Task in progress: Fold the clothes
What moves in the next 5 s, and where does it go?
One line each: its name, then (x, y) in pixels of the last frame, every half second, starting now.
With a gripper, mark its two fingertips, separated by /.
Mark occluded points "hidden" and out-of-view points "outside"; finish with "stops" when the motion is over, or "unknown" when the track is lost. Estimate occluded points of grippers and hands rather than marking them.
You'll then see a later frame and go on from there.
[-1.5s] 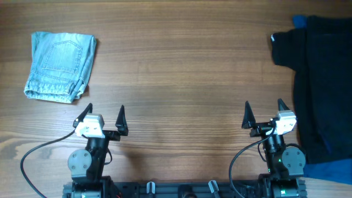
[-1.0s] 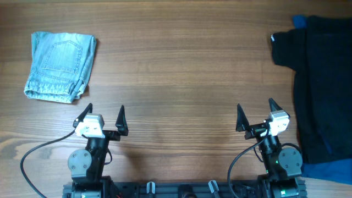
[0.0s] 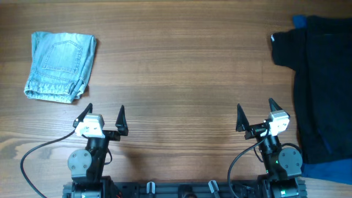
black shorts: (333, 83) (333, 83) (333, 83) (333, 83) (333, 83) (333, 83) (333, 83) (333, 83) (333, 82) (335, 79) (316, 73)
robot's right gripper: (240, 105)/(269, 99) (240, 105)/(269, 99) (240, 105)/(269, 99) (240, 105)/(269, 99) (264, 94)/(297, 92) (298, 12)/(343, 20) (326, 17)/outside (303, 26)/(324, 30) (309, 31)/(328, 36) (324, 32)/(325, 32) (286, 21)/(287, 22)

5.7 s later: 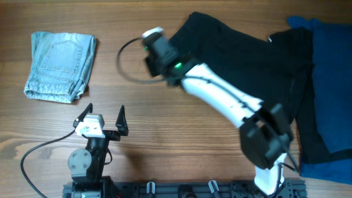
black shorts: (246, 68) (245, 68) (244, 68) (244, 68) (244, 68) (244, 68) (222, 74) (201, 80) (196, 81) stops
robot's left gripper: (93, 104)/(122, 106) (93, 104)/(122, 106) (92, 103)/(122, 106) (117, 59)/(144, 71) (155, 42)/(177, 47) (160, 50)/(172, 52) (156, 69)/(156, 69) (113, 95)/(125, 92) (123, 38)/(143, 39) (135, 43)/(149, 46) (143, 44)/(143, 44)
robot's right gripper: (155, 56)/(160, 54) (221, 33)/(222, 33) (265, 47)/(288, 57) (275, 51)/(299, 63) stops

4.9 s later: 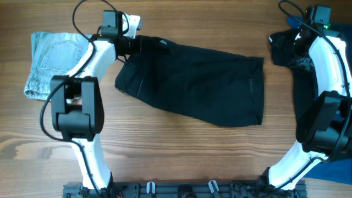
robot's left gripper: (143, 45)/(143, 45) (143, 47)/(145, 48) (143, 47)/(145, 48) (140, 47)/(148, 48) (133, 36)/(146, 38) (142, 44)/(146, 45) (133, 37)/(133, 37) (132, 44)/(132, 44) (131, 44)/(131, 44) (131, 44)/(131, 44) (124, 38)/(124, 38)
robot's right gripper: (275, 50)/(299, 62) (257, 58)/(271, 64) (246, 62)/(255, 66) (245, 63)/(245, 63) (246, 66)/(246, 66) (248, 68)/(248, 68) (254, 59)/(254, 59) (248, 69)/(256, 71) (239, 65)/(244, 67) (233, 67)/(235, 67) (257, 56)/(257, 56)

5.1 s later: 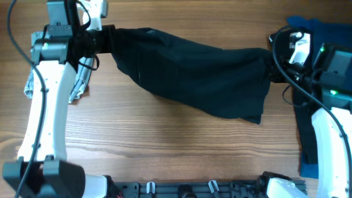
black shorts: (196, 74) (195, 53) (181, 85) (183, 72) (184, 58) (194, 29) (191, 9) (197, 26) (201, 53) (195, 73) (194, 81)
robot's left gripper: (122, 36)/(122, 36) (105, 28)/(105, 28) (82, 62)/(82, 63) (83, 127)/(83, 128) (66, 91)/(66, 91) outside outside outside (130, 46)/(131, 46) (143, 103)/(143, 103) (121, 110)/(147, 104)
robot's right gripper: (263, 57)/(263, 57) (292, 35)/(292, 35) (317, 51)/(317, 51) (339, 101)/(339, 101) (344, 81)/(345, 81) outside outside outside (276, 54)/(276, 54) (269, 102)/(269, 102) (275, 75)/(291, 82)

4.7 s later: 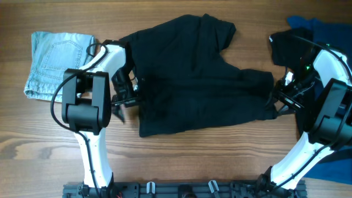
robot's left gripper: (128, 122)/(146, 118) (120, 75)/(140, 69) (136, 59)/(148, 55) (126, 46)/(131, 45) (118, 45)/(126, 43) (117, 47)/(127, 46) (117, 48)/(127, 46) (114, 48)/(124, 47) stops
robot's right gripper: (266, 108)/(275, 114) (268, 47)/(288, 50) (263, 28)/(280, 30) (236, 27)/(250, 26) (218, 28)/(232, 25) (191, 20)/(205, 19) (198, 31)/(198, 31) (237, 45)/(237, 45) (185, 13)/(201, 14) (218, 28)/(218, 28) (235, 61)/(235, 61)

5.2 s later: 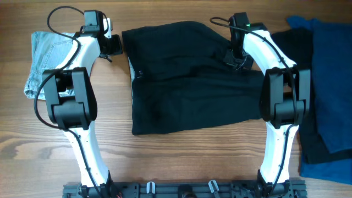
robot's left gripper: (112, 49)/(122, 47) (133, 36)/(144, 34) (139, 45)/(149, 44) (138, 47)/(148, 46) (137, 49)/(146, 47) (135, 50)/(145, 49) (135, 51)/(145, 49) (135, 51)/(145, 49) (135, 51)/(144, 49) (134, 52)/(142, 51) (138, 52)/(144, 51)
robot's right gripper: (234, 67)/(236, 67) (232, 18)/(251, 19) (231, 42)/(234, 42) (253, 72)/(253, 73) (251, 28)/(262, 28) (242, 70)/(243, 70) (243, 38)/(251, 37) (234, 45)/(247, 39) (237, 49)/(238, 49) (275, 53)/(277, 53) (237, 26)/(237, 26)

